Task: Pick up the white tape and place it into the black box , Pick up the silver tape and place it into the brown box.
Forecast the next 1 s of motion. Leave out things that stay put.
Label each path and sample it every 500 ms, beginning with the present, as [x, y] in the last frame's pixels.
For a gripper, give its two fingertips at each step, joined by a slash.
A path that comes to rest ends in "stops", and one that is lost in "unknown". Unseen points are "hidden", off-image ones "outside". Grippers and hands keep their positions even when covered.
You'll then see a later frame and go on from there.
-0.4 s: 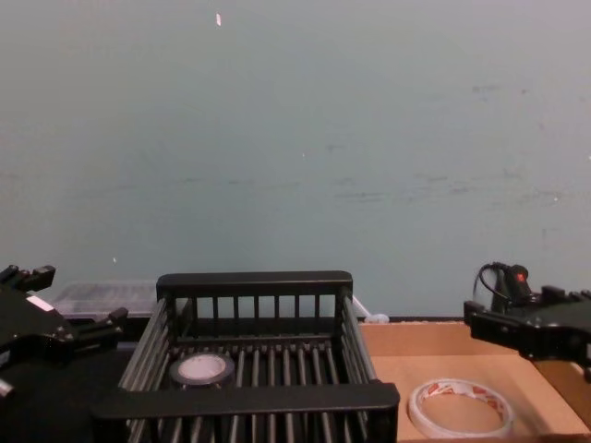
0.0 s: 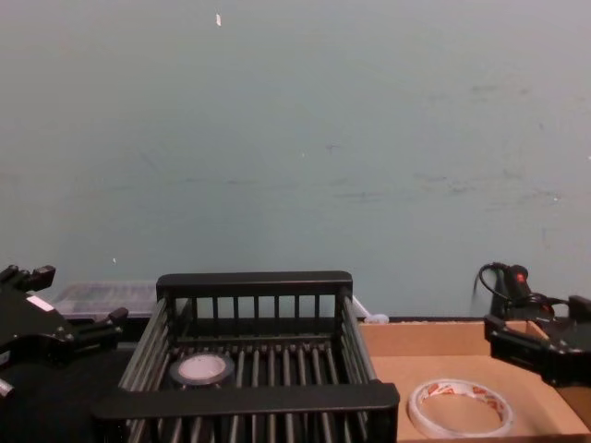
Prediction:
right gripper: [488, 326]/[573, 305] [505, 341]/[589, 321] [503, 344]/[588, 324]

